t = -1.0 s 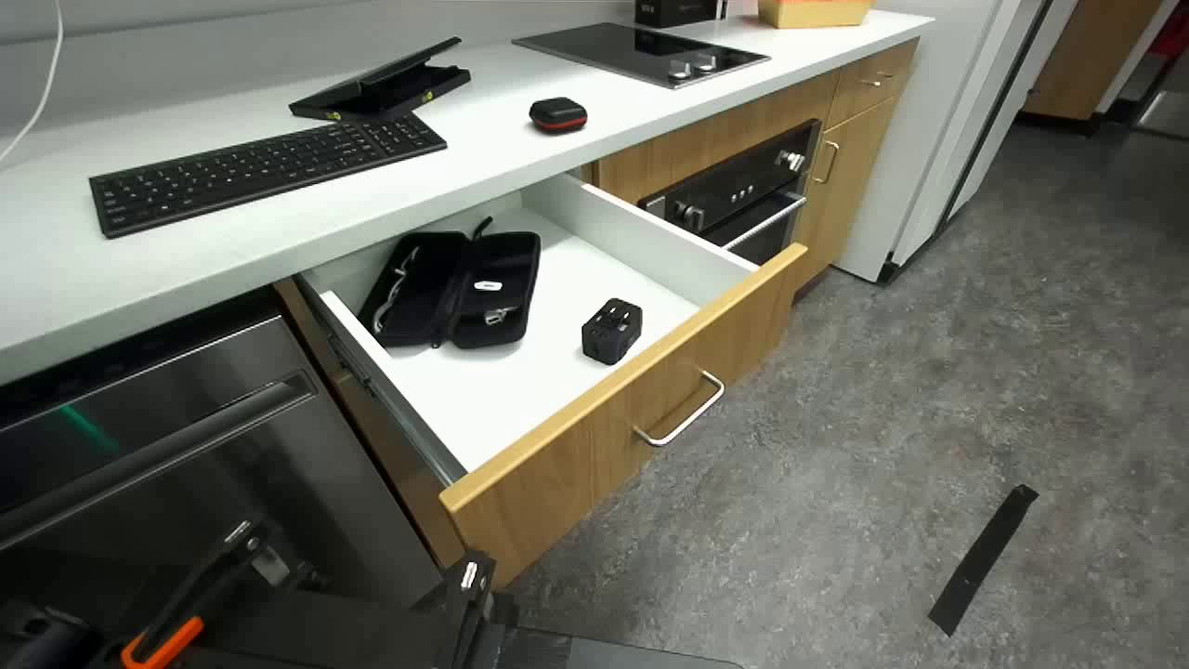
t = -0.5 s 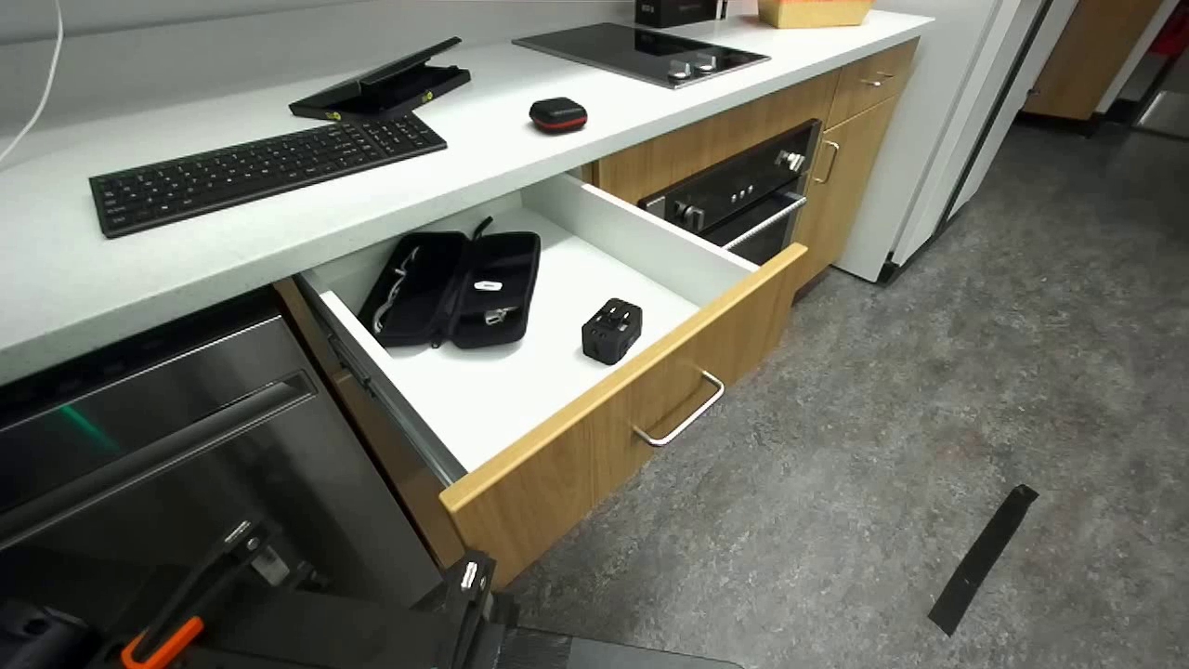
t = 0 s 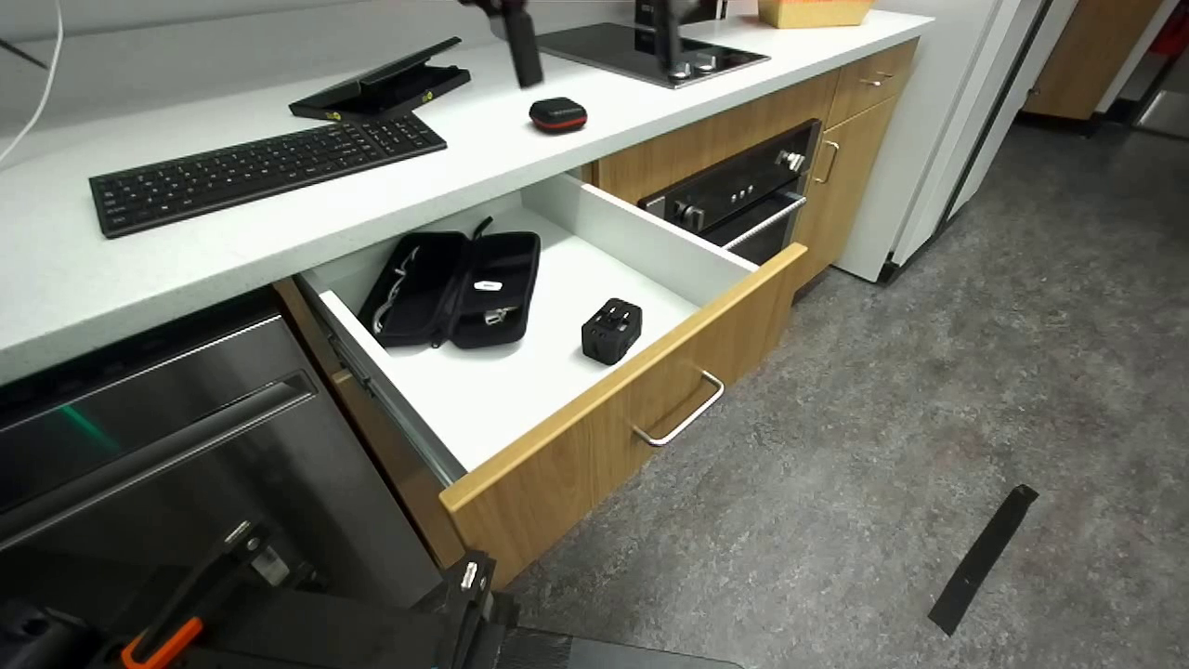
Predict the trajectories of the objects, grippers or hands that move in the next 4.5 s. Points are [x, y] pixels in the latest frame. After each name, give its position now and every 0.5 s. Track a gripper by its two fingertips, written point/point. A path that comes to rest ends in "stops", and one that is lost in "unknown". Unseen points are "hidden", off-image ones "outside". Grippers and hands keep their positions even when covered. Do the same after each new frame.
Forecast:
wood-front white drawer: [561, 342] [561, 342] [561, 342] [559, 340] [546, 328] [490, 283] [451, 250] [437, 239] [429, 234] [422, 229]
black two-finger gripper: [531, 84]/[669, 69] [715, 294]/[844, 321] [765, 366]/[890, 404] [770, 376]/[880, 413] [728, 405]/[806, 445] [622, 367]/[682, 402] [548, 327]/[600, 358] [518, 310]/[568, 339] [500, 300]/[550, 327] [483, 290]/[533, 316]

